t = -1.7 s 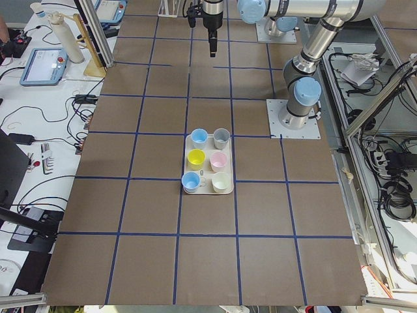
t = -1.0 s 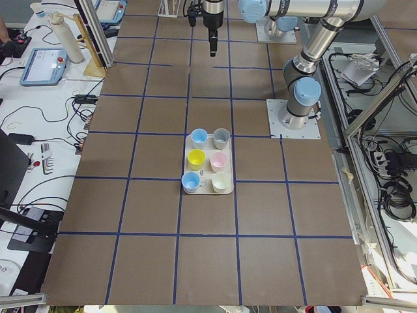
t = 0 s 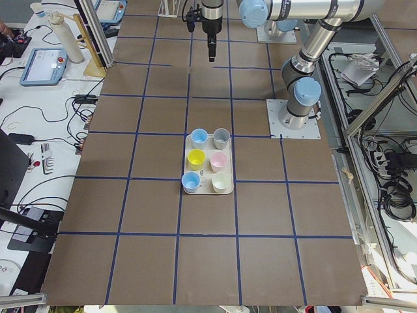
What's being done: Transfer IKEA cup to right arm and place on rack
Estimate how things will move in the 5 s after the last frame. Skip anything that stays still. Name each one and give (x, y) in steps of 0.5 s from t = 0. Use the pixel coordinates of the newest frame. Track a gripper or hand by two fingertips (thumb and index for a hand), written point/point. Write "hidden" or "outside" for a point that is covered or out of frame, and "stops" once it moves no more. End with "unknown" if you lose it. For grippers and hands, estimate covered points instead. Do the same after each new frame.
operator's hand: (10, 37)/(14, 35) (11, 38)/(15, 36) (11, 40)/(16, 38) (12, 41)/(17, 39) (13, 41)/(17, 39) (14, 41)/(18, 39) (15, 39)/(19, 37) (16, 37)/(21, 35) (19, 35)/(23, 33) stops
robot's left gripper: (212, 61)/(211, 47) (205, 80)/(207, 65) (196, 103)/(202, 88) (191, 124)/(198, 111) (191, 138)/(198, 127) (191, 142)/(197, 132) (191, 144)/(198, 134) (192, 145)/(198, 135) (195, 142)/(196, 140) (192, 135)/(192, 135) (189, 101)/(190, 100)

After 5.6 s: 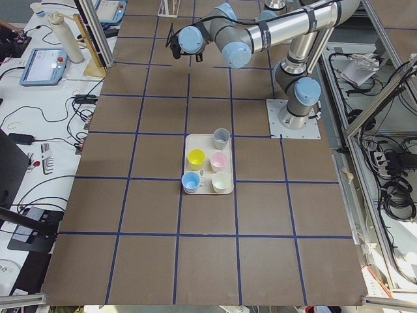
robot's left gripper: (199, 47)/(199, 46) (202, 16)/(202, 15) outside outside outside outside outside outside outside outside (215, 6)/outside

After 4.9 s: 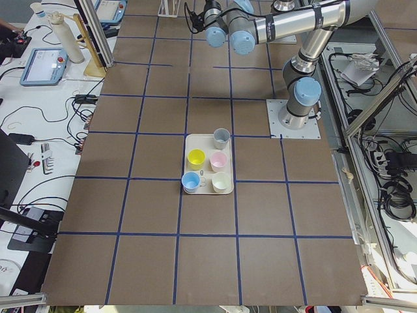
robot's left gripper: (214, 1)/outside (212, 27)/(204, 8) (208, 57)/(202, 40) (212, 66)/(208, 52) (216, 65)/(215, 53) (216, 61)/(215, 48) (215, 59)/(214, 46) (215, 58)/(214, 45) (214, 58)/(214, 45) (213, 57)/(213, 43) (213, 56)/(212, 42)

